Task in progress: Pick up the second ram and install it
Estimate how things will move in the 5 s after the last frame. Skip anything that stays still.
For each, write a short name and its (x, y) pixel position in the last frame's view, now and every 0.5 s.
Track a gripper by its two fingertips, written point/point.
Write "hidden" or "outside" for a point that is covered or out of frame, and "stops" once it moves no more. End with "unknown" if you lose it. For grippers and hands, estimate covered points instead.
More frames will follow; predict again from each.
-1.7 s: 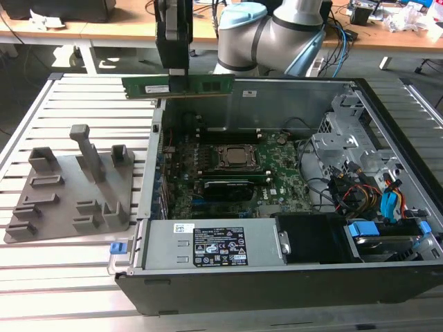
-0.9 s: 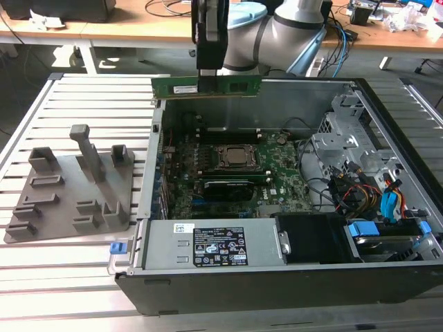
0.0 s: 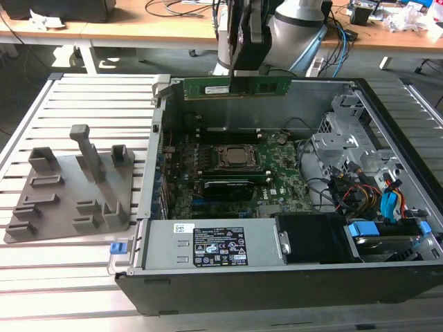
green RAM stick: (237, 87) (254, 88) (272, 88) (293, 88) (312, 88) (323, 90) (328, 92) (327, 92) (325, 94) (322, 97) (320, 100)
black two-finger gripper: (239, 93)/(239, 90) (256, 93)/(256, 90) (274, 93)/(273, 91) (294, 94)/(293, 91) (314, 94)/(313, 91) (325, 96)/(323, 93) (330, 97)/(328, 95) (329, 97)/(327, 94) (327, 99)/(325, 96) (324, 102)/(322, 99) (321, 104)/(320, 102)

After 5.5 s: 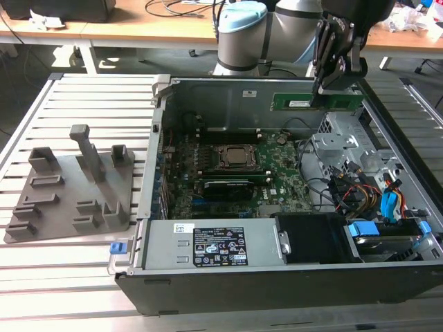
green RAM stick: (317, 102) (314, 100) (311, 102) (308, 103) (303, 103) (301, 104) (300, 105) (297, 107) (288, 110) (280, 112) (272, 115)
black two-finger gripper: (318, 107)/(317, 104) (314, 105)/(313, 102) (312, 106)/(310, 104) (308, 108)/(307, 105) (304, 107)/(303, 105) (302, 108)/(301, 106) (301, 110)/(299, 107) (298, 112)/(297, 109) (289, 114)/(288, 112) (281, 117)/(280, 114) (272, 120)/(272, 117)

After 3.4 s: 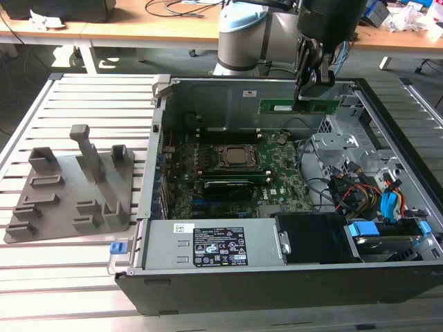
green RAM stick: (298, 107) (290, 109) (282, 112) (274, 114) (267, 117) (264, 119) (262, 122) (260, 124) (259, 127) stops
black two-finger gripper: (300, 111)/(298, 109) (291, 114)/(290, 111) (283, 116)/(282, 114) (274, 119)/(273, 116) (267, 122)/(266, 119) (264, 124)/(264, 121) (262, 126)/(262, 123) (261, 128)/(260, 126) (260, 131)/(259, 128) stops

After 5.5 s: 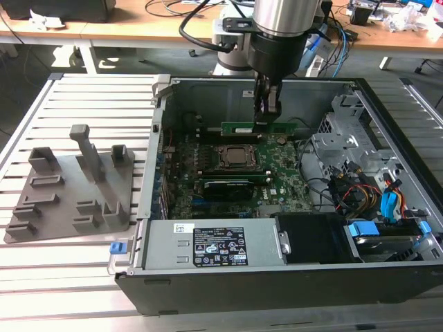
green RAM stick: (259, 129) (258, 130) (258, 132) (258, 133) (257, 137) (256, 142) (255, 146) (254, 149) (253, 153) (250, 157) (238, 161)
black two-finger gripper: (260, 133)/(259, 130) (259, 134)/(258, 131) (259, 136)/(258, 133) (258, 137)/(258, 134) (257, 141)/(257, 138) (257, 145)/(256, 143) (256, 150)/(255, 147) (255, 153)/(255, 151) (254, 157)/(254, 154) (251, 160)/(251, 157) (239, 164)/(239, 162)

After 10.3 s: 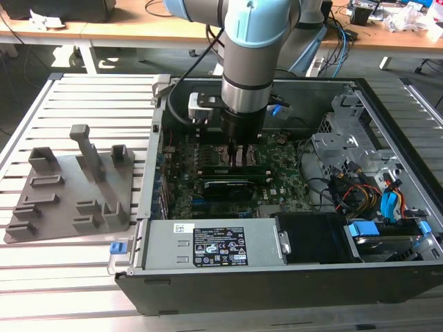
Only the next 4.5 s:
black two-finger gripper: (235, 174)/(235, 171) (235, 174)/(235, 171) (235, 174)/(235, 170) (235, 174)/(235, 169) (235, 163)/(235, 158) (235, 162)/(235, 159) (235, 162)/(235, 159) (249, 165)/(249, 163) (256, 168)/(256, 166) (253, 168)/(253, 165)

